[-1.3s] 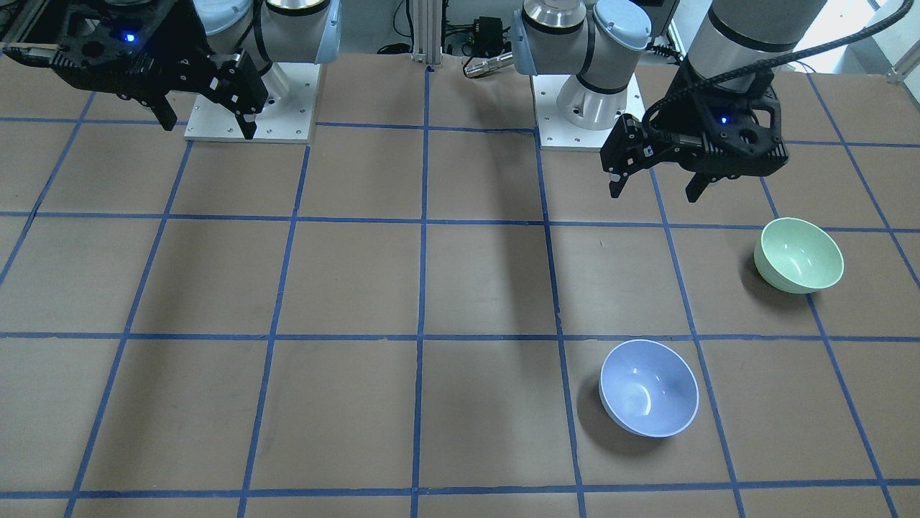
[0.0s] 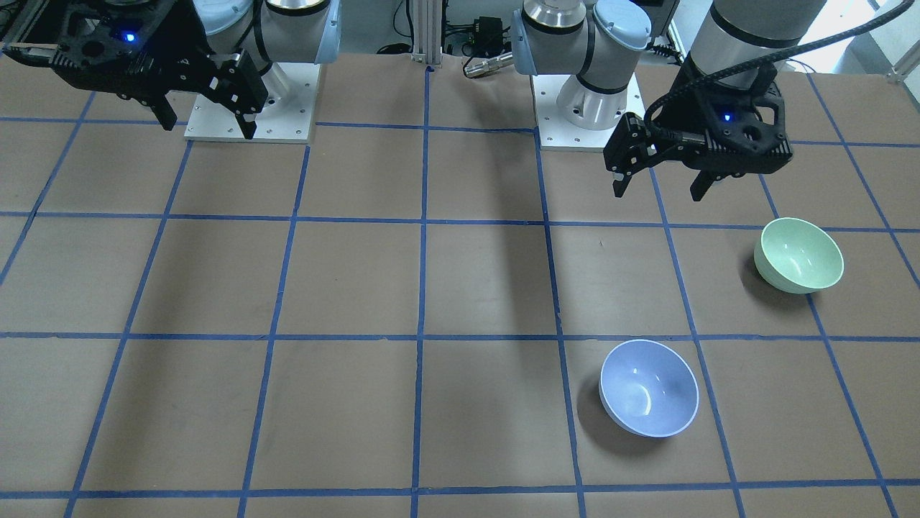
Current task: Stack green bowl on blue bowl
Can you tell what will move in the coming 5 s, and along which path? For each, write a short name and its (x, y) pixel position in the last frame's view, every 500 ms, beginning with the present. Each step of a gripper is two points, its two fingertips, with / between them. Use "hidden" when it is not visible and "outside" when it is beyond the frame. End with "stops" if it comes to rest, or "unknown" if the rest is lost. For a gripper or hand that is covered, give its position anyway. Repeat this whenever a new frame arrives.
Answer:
robot's left gripper: (688, 198)/(618, 194) (690, 197)/(619, 194) (727, 202)/(658, 201) (805, 206)/(743, 207) (836, 210)/(784, 210) (853, 229)/(805, 227) (880, 240)/(834, 233) (872, 256)/(829, 248) (849, 265)/(808, 257) (836, 267)/(796, 260) (832, 266)/(793, 260)

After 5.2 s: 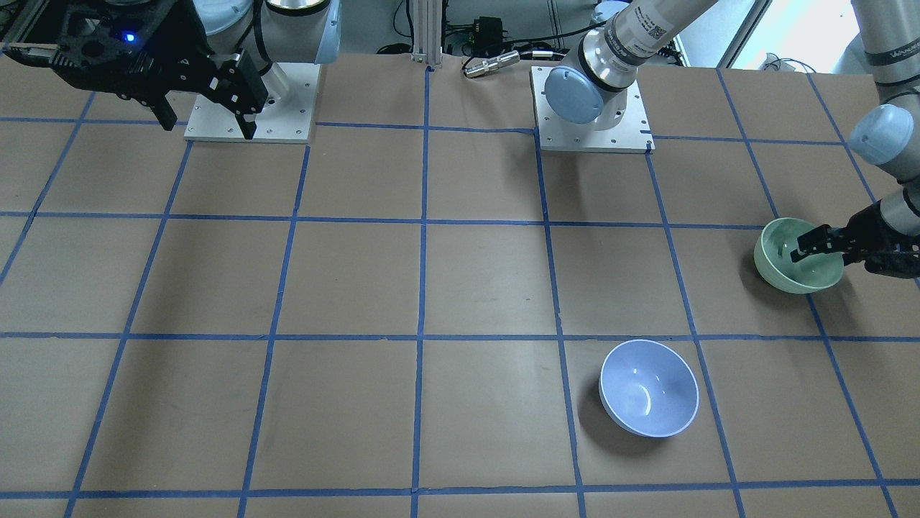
green bowl: (798, 255) (797, 254) (797, 253) (796, 252) (796, 251) (796, 251) (796, 249) (795, 246) (794, 243) (770, 262) (733, 294)
robot's left gripper: (831, 266)/(792, 259) (829, 264)/(791, 258) (822, 263)/(793, 259) (809, 263)/(803, 262) (809, 263)/(803, 262) (810, 262)/(804, 261) (811, 261)/(806, 260) (813, 255)/(809, 254) (811, 253)/(807, 252) (800, 273)/(795, 272) (755, 302)/(751, 302)

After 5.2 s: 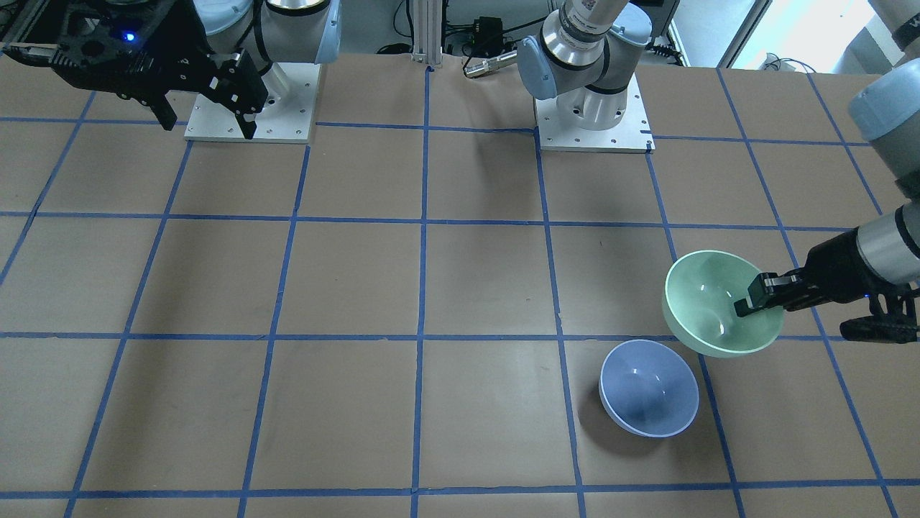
green bowl: (722, 304) (704, 333) (687, 362) (679, 369) (674, 369) (667, 372) (661, 376) (658, 380) (654, 384) stops
robot's left gripper: (741, 311)/(737, 311) (714, 346)/(709, 346) (705, 368)/(700, 368) (700, 374)/(695, 375) (697, 371)/(692, 371) (693, 369)/(689, 369) (699, 369)/(684, 370) (722, 362)/(675, 363) (691, 341)/(629, 335) (681, 267)/(612, 259) (674, 207)/(603, 197)

